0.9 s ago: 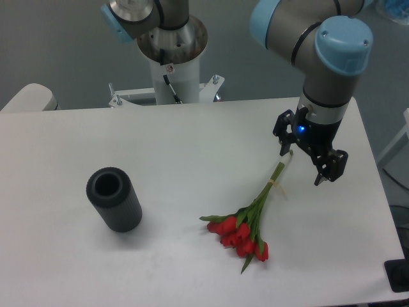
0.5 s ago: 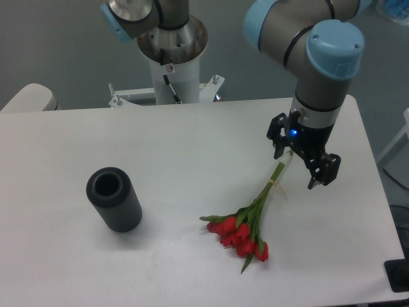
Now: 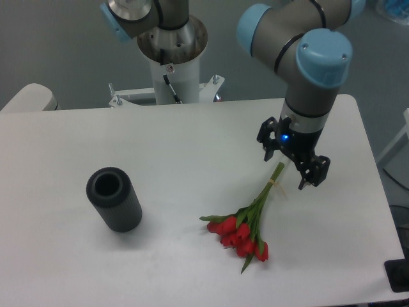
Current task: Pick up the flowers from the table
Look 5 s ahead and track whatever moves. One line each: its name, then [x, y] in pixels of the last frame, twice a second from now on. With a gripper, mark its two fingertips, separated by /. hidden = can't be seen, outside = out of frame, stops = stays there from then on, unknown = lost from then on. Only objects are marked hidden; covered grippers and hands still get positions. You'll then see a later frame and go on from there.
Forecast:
bouquet of red tulips: [248, 221] [248, 221] [248, 221] [248, 221] [248, 221] [248, 221] [248, 221] [245, 220] [242, 221] [235, 226] [193, 237]
gripper: [303, 185]/[271, 159] [290, 188]/[256, 169] [282, 209]/[251, 191] [275, 208]/[246, 190] [269, 208]/[241, 190] [266, 209]/[238, 192] [266, 214]/[238, 196] [257, 217]/[240, 207] [253, 216]/[247, 212] [251, 221]/[246, 218] [212, 234]/[206, 230]

